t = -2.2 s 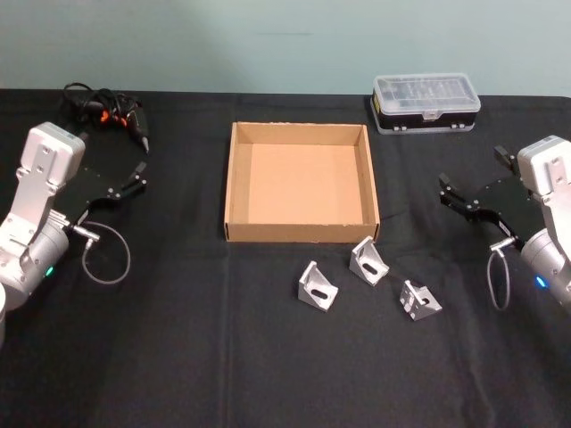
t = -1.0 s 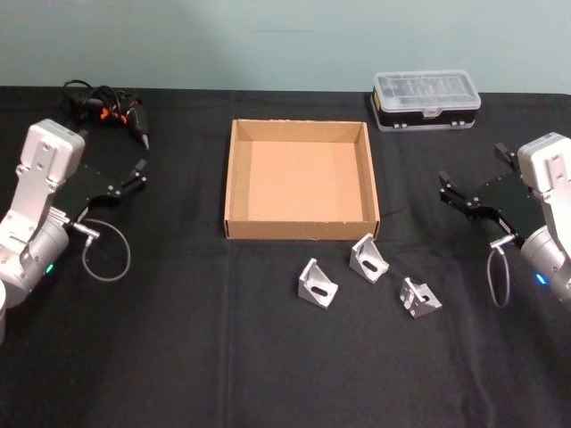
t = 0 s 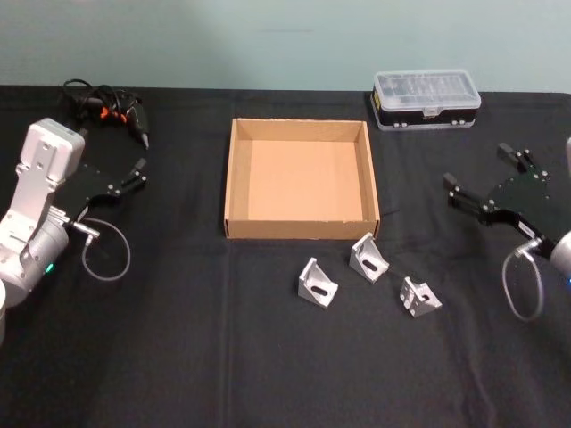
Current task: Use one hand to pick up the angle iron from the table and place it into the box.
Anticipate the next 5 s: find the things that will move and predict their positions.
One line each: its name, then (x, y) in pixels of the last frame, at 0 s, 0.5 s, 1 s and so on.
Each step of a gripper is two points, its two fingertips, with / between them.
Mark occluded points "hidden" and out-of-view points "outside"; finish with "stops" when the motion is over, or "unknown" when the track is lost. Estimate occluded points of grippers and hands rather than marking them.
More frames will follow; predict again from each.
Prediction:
silver angle bracket: (419, 300) (419, 300) (419, 300) (419, 300) (419, 299) (418, 297) (418, 295) (418, 292) (419, 280) (417, 226) (385, 153)
robot's right gripper: (448, 181)/(500, 152) (445, 278)/(474, 225) (427, 323)/(443, 263) (407, 318)/(426, 262) (398, 318)/(422, 267) (397, 317)/(419, 270) (402, 305)/(414, 279) (408, 297)/(412, 288) (408, 297)/(412, 289) (414, 242)/(418, 233) (380, 141)/(385, 133)

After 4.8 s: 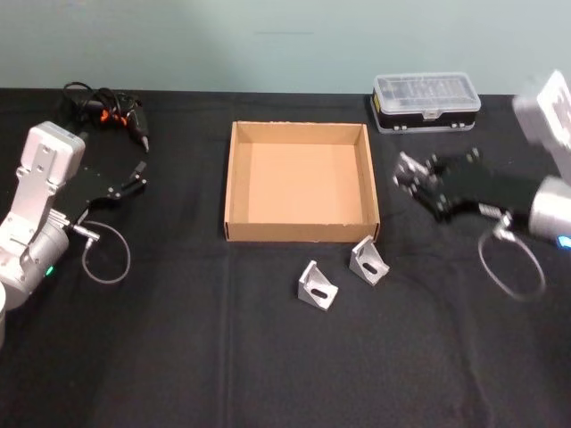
silver angle bracket: (410, 170) (348, 128) (308, 139) (301, 159) (316, 183) (319, 188) stops
robot's right gripper: (402, 180)/(407, 172) (338, 123)/(343, 116) (296, 146)/(301, 140) (286, 156)/(291, 150) (282, 159)/(293, 145) (275, 169)/(299, 136) (278, 167)/(308, 129) (293, 172)/(326, 132) (332, 215)/(366, 176) (357, 275)/(392, 236) (358, 276)/(396, 241)

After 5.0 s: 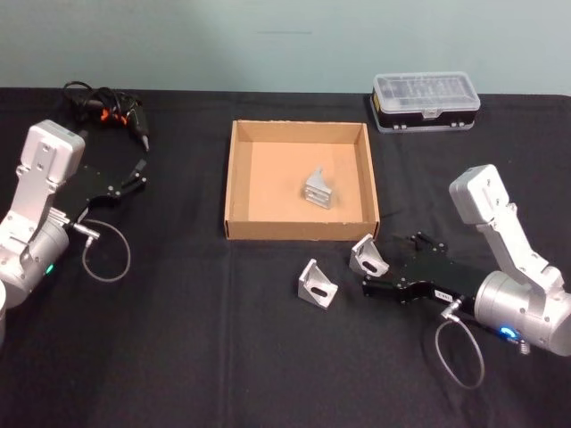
robot's right gripper: (358, 276)/(396, 241) (349, 276)/(386, 242) (346, 281)/(380, 245) (347, 274)/(381, 239) (342, 271)/(376, 235) (340, 273)/(373, 238) (343, 275)/(377, 239) (345, 277)/(378, 241) (345, 276)/(378, 241) (351, 269)/(370, 248) (353, 267)/(369, 250)

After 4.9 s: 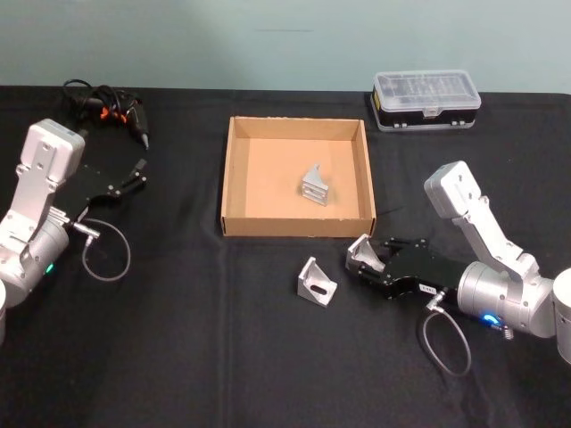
silver angle bracket: (364, 257) (364, 254) (368, 212) (358, 166) (344, 136) (338, 148) (332, 159) (328, 166) stops
robot's right gripper: (353, 267)/(369, 250) (354, 266)/(369, 249) (355, 222)/(372, 206) (348, 174)/(365, 159) (333, 143)/(351, 132) (324, 143)/(342, 133) (321, 148)/(339, 137) (315, 151)/(346, 133) (311, 154)/(350, 131) stops

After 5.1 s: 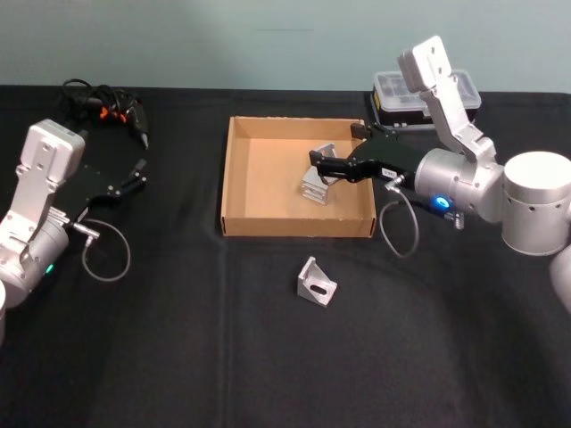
silver angle bracket: (317, 286) (317, 286) (317, 286) (317, 286) (317, 286) (317, 286) (317, 286) (317, 286) (314, 283) (311, 261) (301, 225)
robot's right gripper: (313, 160)/(352, 133) (318, 204)/(351, 167) (324, 253)/(353, 210) (323, 275)/(351, 230) (307, 292)/(336, 245) (295, 297)/(325, 254) (288, 300)/(317, 257) (289, 298)/(316, 258) (295, 288)/(310, 266) (295, 283)/(309, 263) (279, 193)/(296, 175)

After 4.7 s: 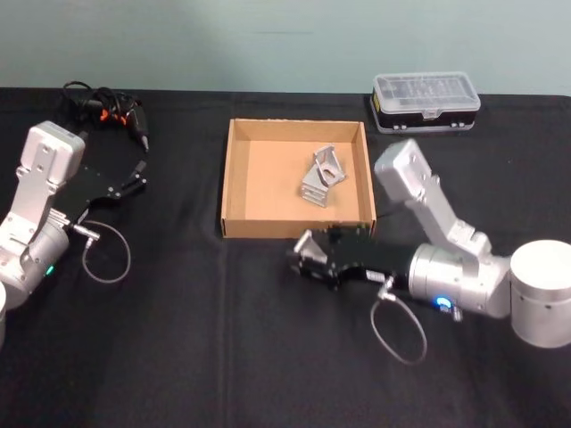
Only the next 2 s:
silver angle bracket: (310, 251) (295, 208) (280, 166) (282, 171) (282, 177)
robot's right gripper: (292, 261)/(307, 242) (267, 157)/(286, 141) (260, 160)/(278, 147) (258, 164)/(283, 144) (291, 157)/(331, 125)

